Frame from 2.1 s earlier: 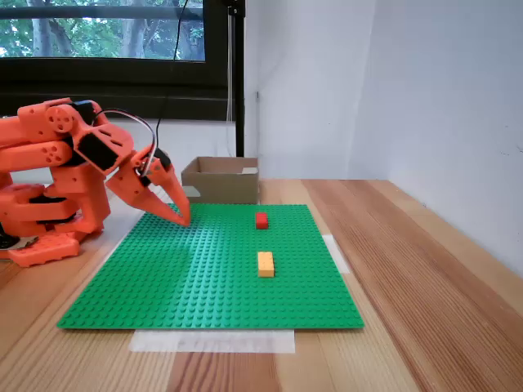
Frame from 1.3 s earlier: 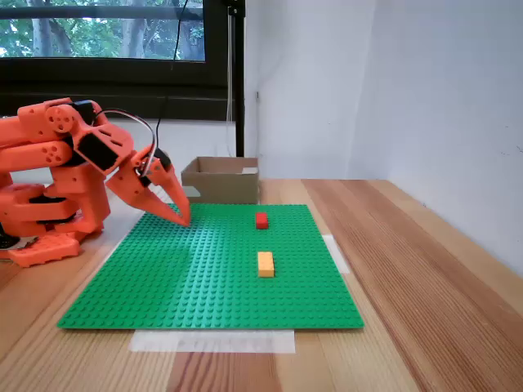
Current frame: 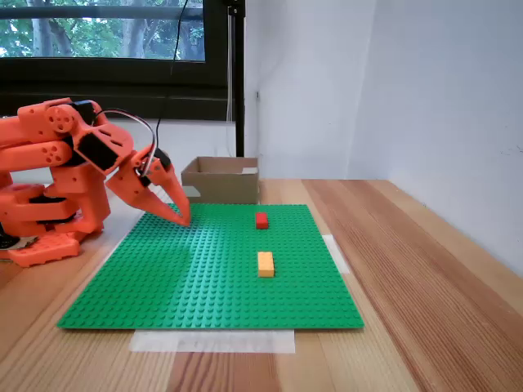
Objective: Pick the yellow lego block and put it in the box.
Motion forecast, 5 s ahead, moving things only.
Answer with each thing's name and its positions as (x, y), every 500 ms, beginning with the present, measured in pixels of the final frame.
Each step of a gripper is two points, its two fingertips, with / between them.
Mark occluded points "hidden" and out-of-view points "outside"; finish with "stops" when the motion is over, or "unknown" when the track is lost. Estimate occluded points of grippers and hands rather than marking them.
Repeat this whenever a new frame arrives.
gripper: (189, 226)/(189, 225) (189, 226)/(189, 225) (189, 226)/(189, 225) (189, 226)/(189, 225) (189, 225)/(189, 225) (189, 225)/(189, 225) (192, 214)/(192, 214) (201, 185)/(201, 185) (222, 203)/(223, 203) (234, 238)/(234, 238) (259, 242)/(259, 242)

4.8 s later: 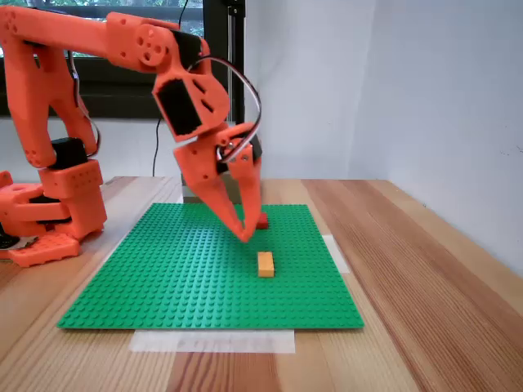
gripper: (248, 242)/(248, 242) (264, 240)/(264, 240) (264, 241)/(264, 241) (261, 249)/(261, 249) (256, 254)/(266, 253) (253, 252)/(282, 248) (250, 256)/(279, 253) (251, 266)/(279, 265) (253, 270)/(281, 270) stops

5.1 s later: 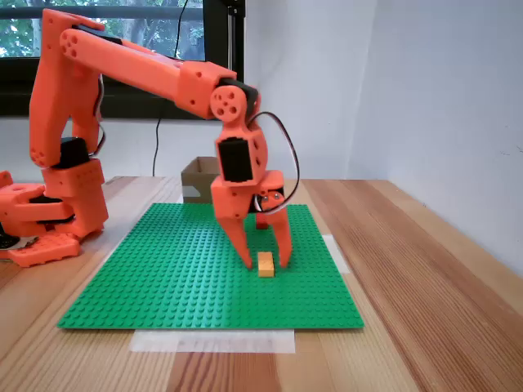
yellow lego block: (266, 265) (266, 265) (266, 265) (265, 265) (264, 265) (264, 265) (264, 265) (265, 258) (264, 229) (263, 195) (260, 166)
gripper: (253, 271)/(279, 271) (252, 272)/(278, 272) (252, 274)/(277, 273) (253, 275)/(273, 274) (256, 276)/(269, 276) (257, 276)/(268, 276) (258, 277)/(269, 276) (260, 269)/(272, 268) (263, 238)/(274, 236) (263, 197)/(272, 194) (259, 175)/(267, 171)

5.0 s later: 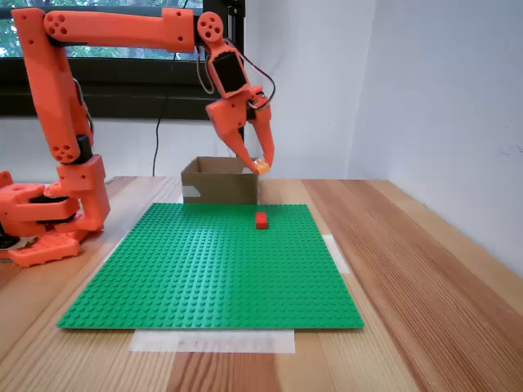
yellow lego block: (260, 166) (248, 156) (237, 153) (227, 153) (220, 156) (216, 163) (216, 167) (217, 169) (217, 169) hidden hidden
gripper: (259, 175)/(267, 171) (252, 158)/(259, 154) (234, 156)/(240, 152) (224, 154)/(230, 151) (219, 161)/(225, 157) (216, 168)/(222, 165) (212, 173)/(218, 172) (213, 177)/(219, 175) (216, 175)/(221, 173) (216, 176)/(222, 173) (214, 175)/(226, 170)

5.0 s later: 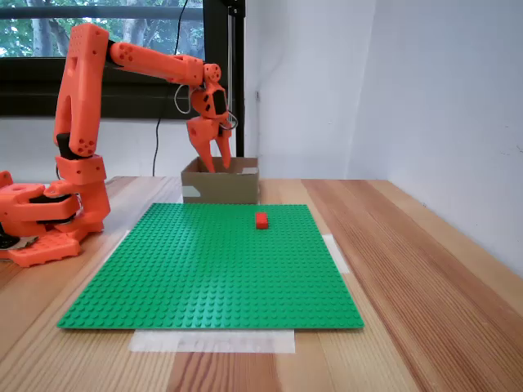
gripper: (214, 175)/(226, 170) (215, 161)/(227, 153) (228, 152)/(236, 144) (242, 155)/(242, 155) (215, 195)/(215, 195) (203, 219)/(203, 219) stops

